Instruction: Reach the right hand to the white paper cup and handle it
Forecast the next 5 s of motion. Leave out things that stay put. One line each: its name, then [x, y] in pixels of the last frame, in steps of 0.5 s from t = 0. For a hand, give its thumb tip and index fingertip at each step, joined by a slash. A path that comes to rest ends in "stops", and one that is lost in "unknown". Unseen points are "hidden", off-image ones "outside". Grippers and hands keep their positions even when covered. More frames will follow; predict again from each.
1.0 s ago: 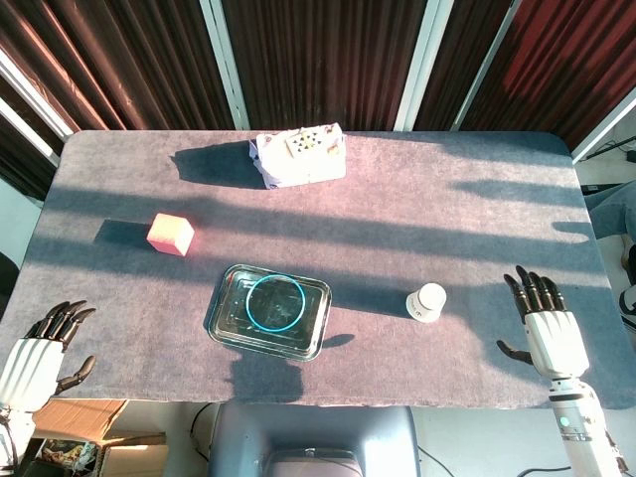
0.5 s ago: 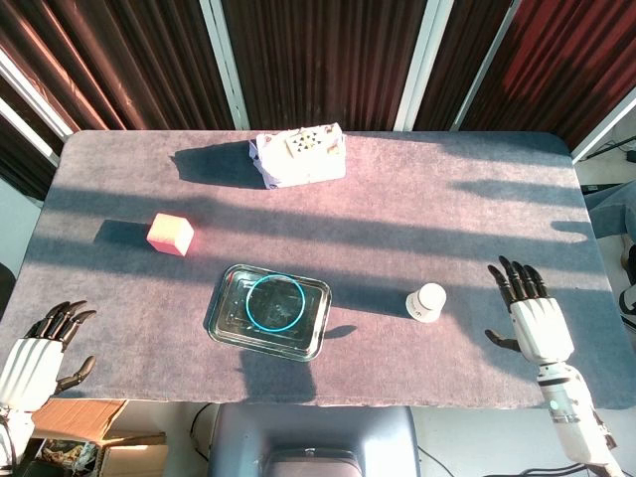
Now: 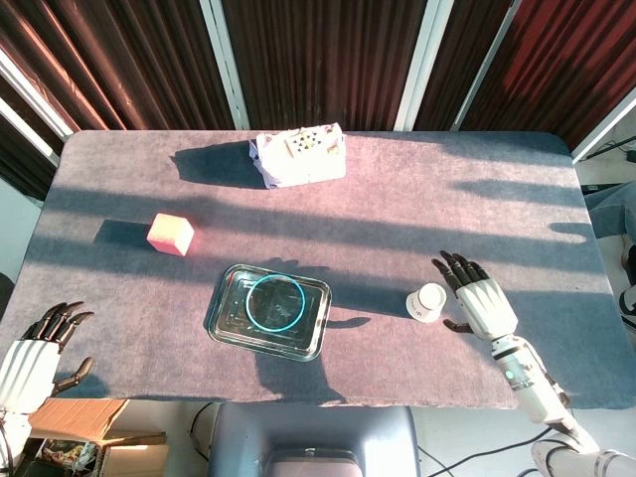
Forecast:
white paper cup: [426, 303] [426, 301] [425, 298] [414, 306] [407, 317] [408, 311] [407, 311] [407, 312] [402, 320] [401, 333] [409, 329]
right robot hand: [444, 321]/[432, 259] [429, 315]/[419, 276] [422, 311]/[414, 282] [412, 317]/[406, 289] [410, 327]/[402, 295] [420, 336]/[405, 282] [414, 333]/[389, 283] [408, 331]/[393, 291] [399, 339]/[388, 301] [401, 352]/[387, 311] [407, 354]/[393, 314]

